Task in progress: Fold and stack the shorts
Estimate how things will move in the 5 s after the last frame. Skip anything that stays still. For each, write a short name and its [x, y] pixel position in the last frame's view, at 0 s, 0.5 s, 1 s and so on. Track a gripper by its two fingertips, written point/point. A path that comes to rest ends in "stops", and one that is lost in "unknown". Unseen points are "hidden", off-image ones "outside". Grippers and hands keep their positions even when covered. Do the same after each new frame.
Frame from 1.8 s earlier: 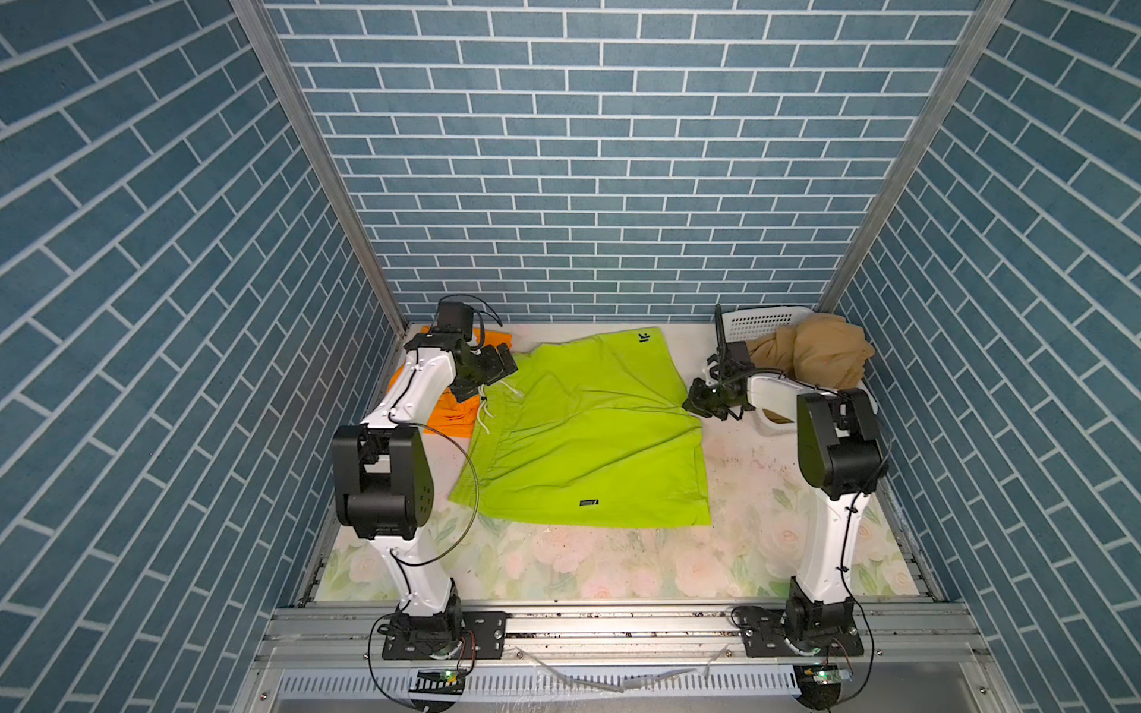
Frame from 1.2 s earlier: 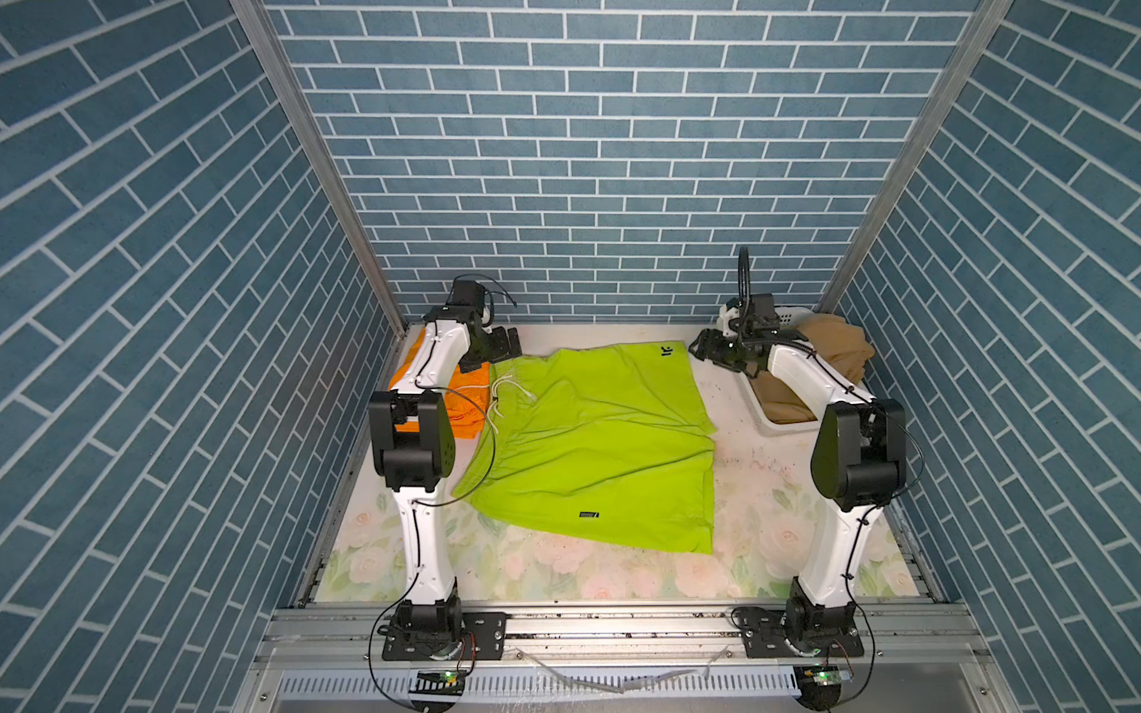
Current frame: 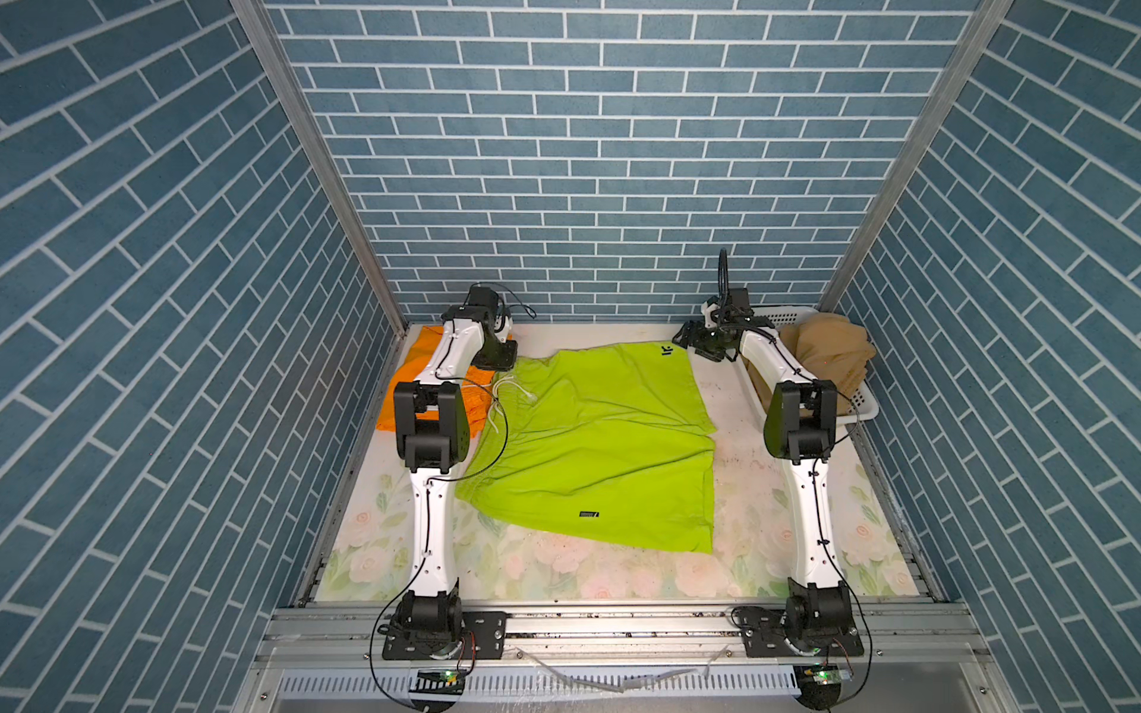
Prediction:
lime green shorts: [601, 446] [601, 446] [601, 446] [602, 439] [600, 423] [595, 408] [595, 417] [599, 434] [604, 450] [609, 455] [615, 456]
robot's left gripper: [505, 363]/[511, 364] [504, 364]/[505, 364] [503, 358]/[504, 358] [506, 357]/[507, 357] [501, 330]/[503, 330] [485, 330]/[486, 329] [479, 333]/[480, 332] [467, 389]/[469, 388] [439, 456]/[465, 433] [501, 429]/[531, 404] [500, 465]/[534, 442]
robot's right gripper: [673, 340]/[695, 349] [669, 335]/[689, 346] [664, 335]/[675, 342] [675, 333]/[676, 333] [695, 293]/[695, 294] [696, 292]/[697, 293] [703, 311]/[705, 311] [685, 442]/[686, 442] [698, 497]/[699, 498] [697, 485]/[717, 493] [696, 489]/[718, 500]

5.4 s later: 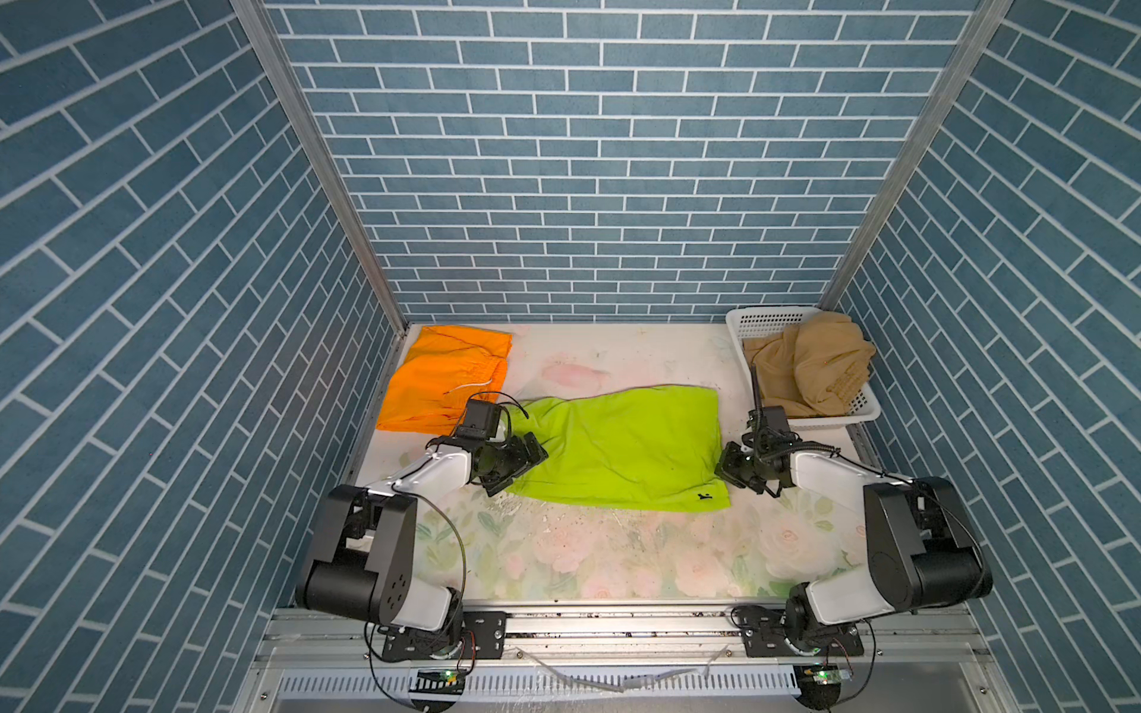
lime green shorts: [622, 449] [621, 449] [620, 448] [619, 447] [618, 446] [617, 446] [619, 448] [620, 453] [620, 453] [615, 455] [601, 458]
robot's left gripper: [514, 481]/[547, 457] [521, 423]/[552, 399] [521, 438]/[552, 413] [503, 449]/[532, 423] [499, 450]/[530, 426] [504, 452]/[537, 429] [504, 461]/[536, 438] [501, 462]/[535, 441] [526, 439]/[561, 421] [521, 468]/[555, 448] [502, 478]/[536, 456]
robot's right gripper: [716, 472]/[718, 473] [718, 446]/[741, 456] [725, 491]/[726, 491] [734, 498]/[735, 498] [723, 483]/[745, 492] [722, 479]/[723, 480] [731, 494]/[733, 495] [726, 482]/[747, 492] [656, 414]/[680, 428] [601, 411]/[618, 427] [620, 402]/[637, 418]

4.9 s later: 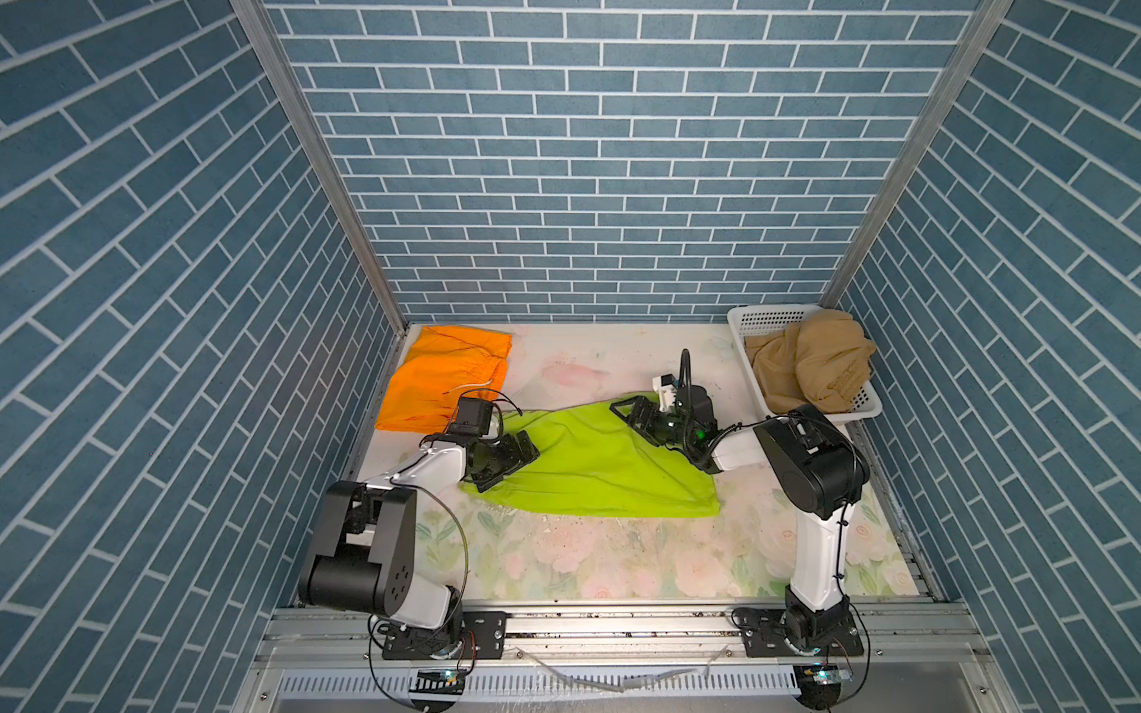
robot's left gripper: [504, 477]/[538, 455] [500, 478]/[534, 457] [527, 436]/[557, 413] [513, 447]/[543, 423] [511, 432]/[544, 411] [499, 447]/[533, 425] [498, 477]/[529, 450] [498, 480]/[529, 454] [492, 459]/[526, 436] [494, 452]/[527, 428] [490, 460]/[522, 435]
robot's right gripper: [612, 406]/[629, 422] [648, 387]/[666, 402] [626, 400]/[646, 407] [645, 433]/[667, 447] [678, 428]/[702, 441] [622, 421]/[646, 425] [545, 438]/[567, 441] [548, 398]/[565, 405] [578, 373]/[597, 384] [559, 455]/[582, 455] [556, 501]/[581, 492]

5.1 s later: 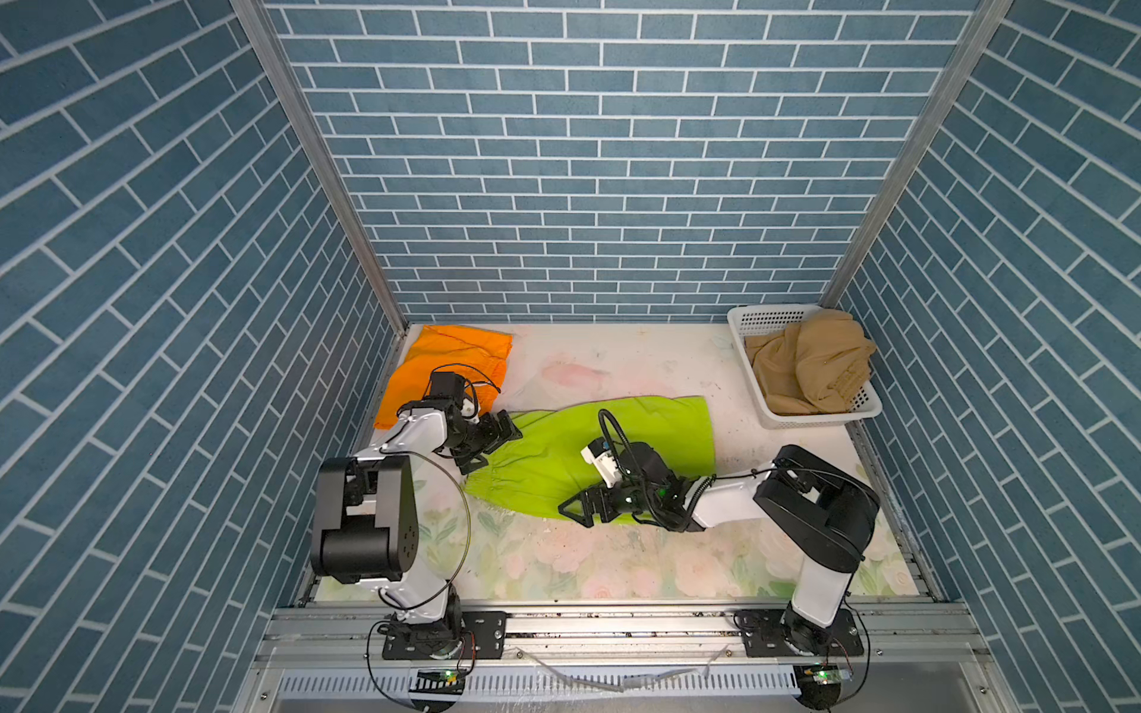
lime green shorts: [599, 462] [602, 464] [604, 467] [607, 467] [609, 467] [617, 465] [613, 463] [594, 446] [601, 443] [608, 441] [615, 442]
robot's left gripper: [490, 461]/[521, 436] [486, 459]/[519, 436] [448, 459]/[486, 442] [468, 473]/[497, 465] [489, 467]/[493, 466] [498, 463]/[502, 463] [497, 435]/[501, 435] [485, 422]/[490, 422] [502, 401]/[507, 401] [546, 396]/[550, 397] [577, 396]/[581, 397]
robot's right gripper: [560, 511]/[584, 498] [603, 511]/[632, 497] [668, 459]/[702, 463] [685, 459]/[718, 469] [695, 451]/[726, 465] [697, 448]/[729, 464] [694, 430]/[713, 439] [669, 409]/[675, 411] [667, 406]/[673, 408] stops

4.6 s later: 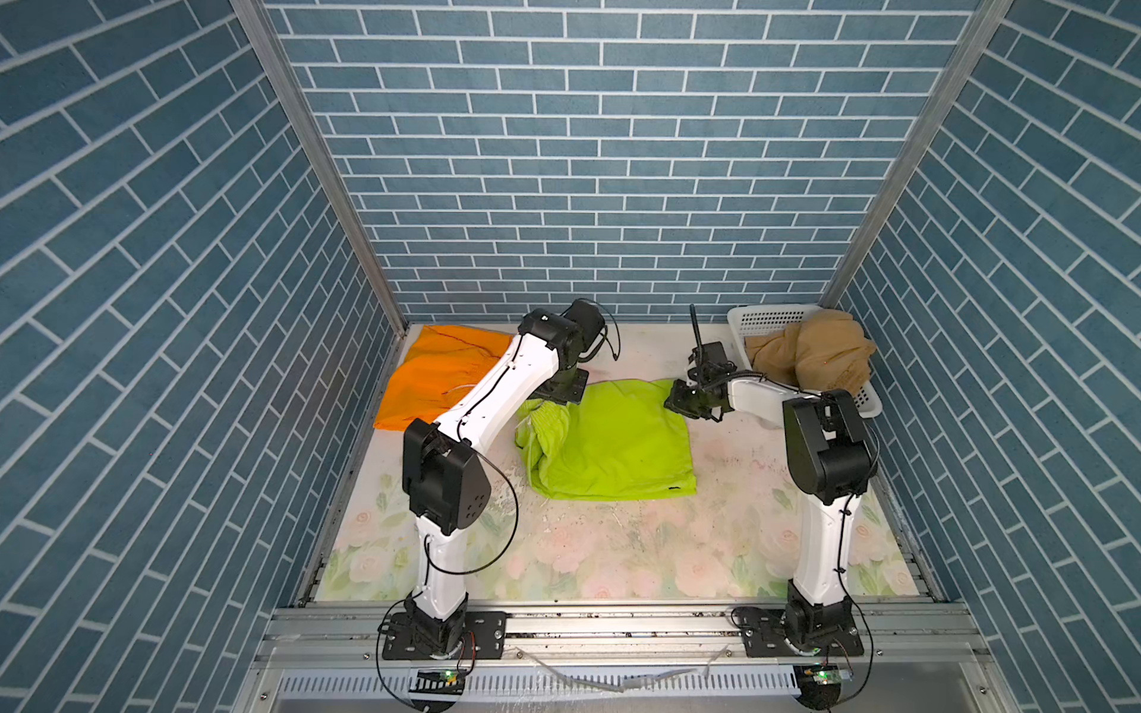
lime green shorts: [610, 440] [616, 442] [623, 444] [627, 445] stops
robot's left gripper: [554, 397]/[559, 398] [580, 394]/[584, 395] [601, 391]/[605, 393] [621, 394]/[625, 395] [635, 402]/[639, 403] [640, 400]/[664, 405] [611, 374]/[659, 379] [576, 409]/[616, 397] [581, 419]/[617, 405] [588, 450]/[625, 436] [580, 446]/[619, 435]
robot's right gripper: [664, 405]/[673, 409] [660, 405]/[674, 411] [659, 406]/[675, 412] [658, 407]/[673, 413] [658, 407]/[673, 413] [664, 409]/[680, 417] [678, 397]/[708, 408] [627, 407]/[658, 407] [652, 423]/[656, 423] [661, 431]/[677, 432] [664, 423]/[693, 425]

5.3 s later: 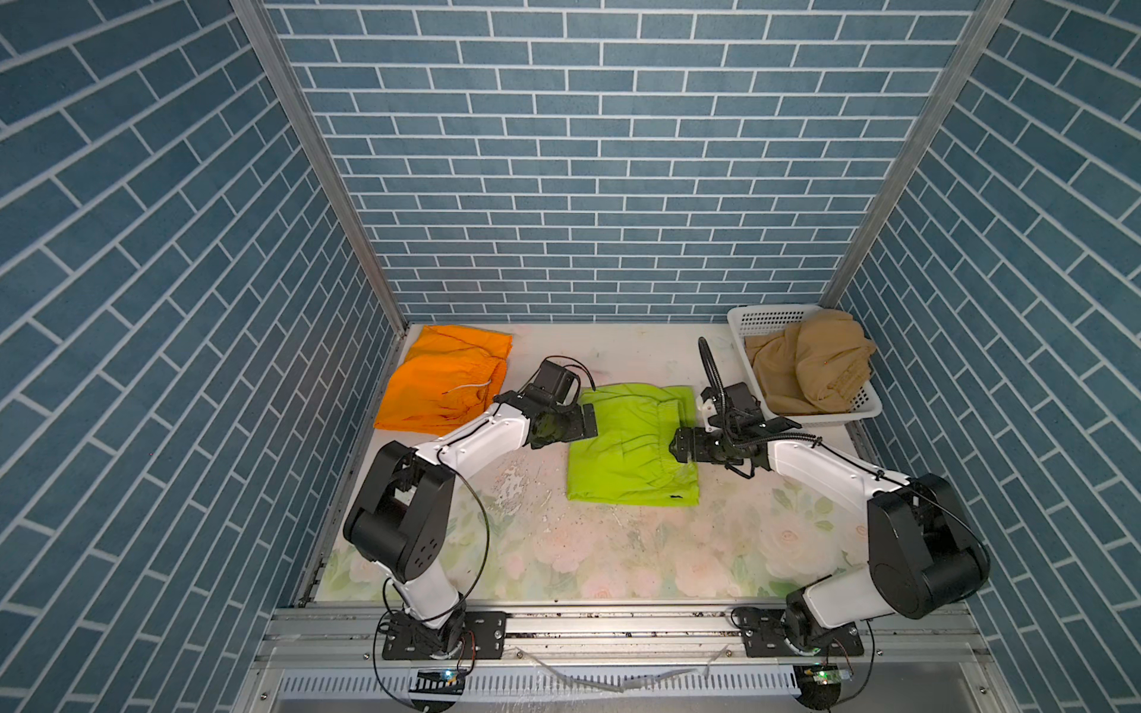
lime green shorts: [633, 446] [633, 446] [633, 446] [587, 424] [540, 403] [501, 390] [480, 373] [471, 376] [463, 380] stops
robot's left gripper: [556, 435]/[596, 426] [566, 448]/[598, 442] [585, 449]/[586, 449] [551, 387]/[551, 387] [501, 359]/[501, 360] [472, 337]/[472, 338] [444, 323]/[445, 323] [409, 331]/[410, 331] [390, 360]/[391, 360] [364, 359]/[408, 354] [441, 299]/[492, 301]
robot's right gripper: [671, 448]/[710, 450] [684, 445]/[723, 451] [687, 442]/[725, 450] [671, 433]/[707, 441] [606, 415]/[640, 415] [584, 419]/[618, 418] [584, 420]/[616, 419] [578, 416]/[610, 416] [579, 421]/[611, 421] [581, 423]/[614, 423] [631, 377]/[667, 381]

